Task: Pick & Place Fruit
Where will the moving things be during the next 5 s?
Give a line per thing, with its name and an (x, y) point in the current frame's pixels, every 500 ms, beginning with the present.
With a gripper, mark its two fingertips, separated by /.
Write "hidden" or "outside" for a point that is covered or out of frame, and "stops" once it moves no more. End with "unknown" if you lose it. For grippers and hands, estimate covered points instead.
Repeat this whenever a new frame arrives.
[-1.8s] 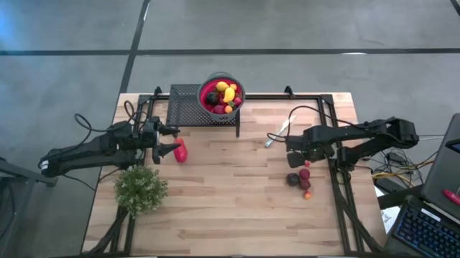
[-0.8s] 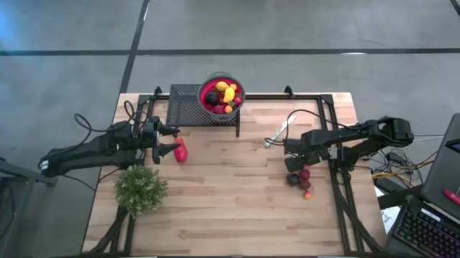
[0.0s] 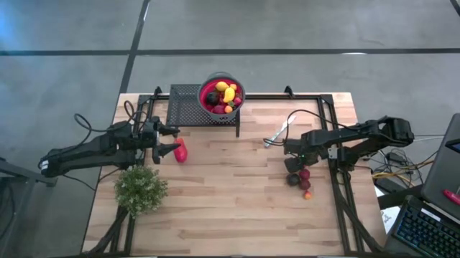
small red strawberry: hidden hidden hidden (250, 117) hidden hidden hidden hidden hidden (238, 91) (238, 91)
robot's right gripper: (299, 167)/(304, 165) (286, 160)/(290, 159) (268, 145)/(272, 143) (251, 125)/(254, 122) (238, 102)/(240, 99) (236, 86)/(239, 83) (235, 86)/(240, 80) (234, 99)/(239, 90) (234, 118)/(237, 110) (247, 136)/(248, 132) (256, 147)/(257, 146)

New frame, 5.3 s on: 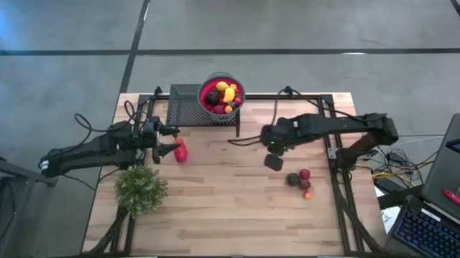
small orange-red peach: (307, 195) (307, 195) (307, 195) hidden hidden hidden hidden hidden hidden hidden (261, 172)
robot's right gripper: (268, 148)/(269, 146) (287, 150)/(289, 147) (296, 173)/(300, 169) (305, 189)/(312, 184) (304, 195)/(312, 190) (302, 198)/(310, 194) (305, 199)/(313, 194) (306, 199)/(311, 195) (306, 203)/(310, 199) (282, 209)/(285, 205) (257, 178)/(259, 174)

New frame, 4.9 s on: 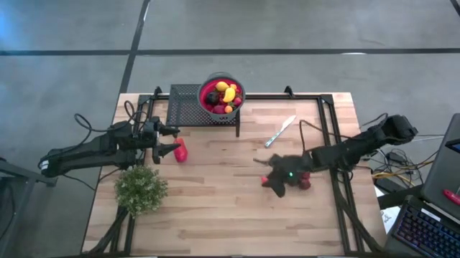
small orange-red peach: (264, 180) (248, 136) (234, 106) (226, 101) (222, 102) stops
robot's right gripper: (262, 186)/(263, 182) (244, 143)/(244, 137) (231, 106)/(232, 100) (224, 97)/(227, 92) (227, 98)/(232, 88) (245, 116)/(247, 108) (264, 144)/(264, 140) (273, 163)/(273, 160) (294, 169)/(295, 161) (302, 178)/(306, 170) (307, 184)/(314, 176)

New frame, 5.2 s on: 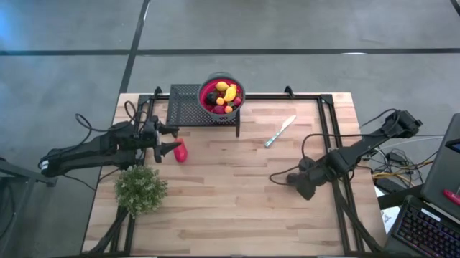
dark red plum: hidden hidden hidden hidden hidden hidden (268, 171) (260, 154) (253, 140) (250, 139) (247, 139)
robot's left gripper: (180, 131)/(182, 143) (180, 131)/(182, 144) (180, 131)/(182, 144) (180, 133)/(182, 146) (180, 134)/(182, 147) (184, 133)/(184, 148) (191, 130)/(193, 146) (190, 124)/(195, 140) (210, 120)/(214, 136) (224, 124)/(224, 140) (233, 116)/(235, 133)
robot's right gripper: (304, 188)/(312, 179) (302, 190)/(310, 181) (299, 192)/(305, 184) (298, 193)/(303, 185) (301, 201)/(304, 193) (278, 197)/(279, 189) (259, 176)/(260, 168) (249, 150)/(249, 142) (249, 144)/(248, 135) (248, 141)/(248, 131) (242, 139)/(242, 129)

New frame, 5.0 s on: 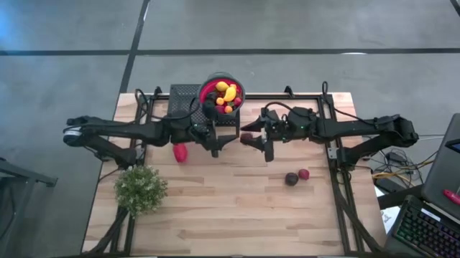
dark red plum: (247, 139) (257, 167) (267, 195) (276, 203) (286, 203) (290, 203) hidden hidden hidden (290, 204) (274, 200)
robot's left gripper: (233, 116)/(235, 133) (230, 119)/(229, 136) (222, 123)/(220, 136) stops
robot's right gripper: (242, 139)/(242, 129) (241, 140)/(241, 131) (255, 151)/(257, 144) (268, 175)/(269, 169) (282, 198)/(283, 191) (292, 207)/(296, 196) (291, 198)/(296, 187) (289, 198)/(295, 187) (290, 197)/(294, 189) (287, 206)/(291, 199) (272, 211)/(273, 204)

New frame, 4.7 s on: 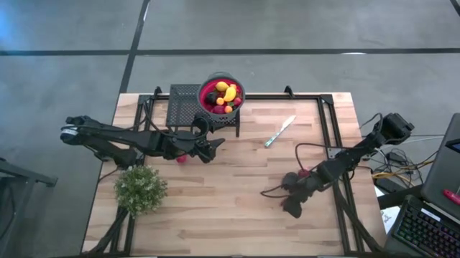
dark red plum: (286, 204) (267, 196) (254, 172) (252, 154) (248, 144) (242, 141) (234, 142) (231, 142) (231, 142) (232, 143) (225, 138)
robot's left gripper: (223, 123)/(223, 137) (223, 122)/(223, 137) (223, 122)/(223, 137) (227, 127)/(227, 142) (239, 131)/(239, 144) (238, 129)/(240, 142) (238, 128)/(240, 142) (237, 128)/(239, 141) (238, 132)/(239, 141) (237, 132)/(239, 141) (231, 128)/(232, 138)
robot's right gripper: (283, 210)/(286, 203) (264, 204)/(264, 197) (251, 178)/(250, 172) (247, 159)/(245, 151) (243, 149)/(241, 140) (239, 146)/(238, 136) (227, 146)/(227, 137) (227, 147)/(227, 137) (227, 147)/(227, 138) (227, 150)/(227, 136) (247, 144)/(251, 127)

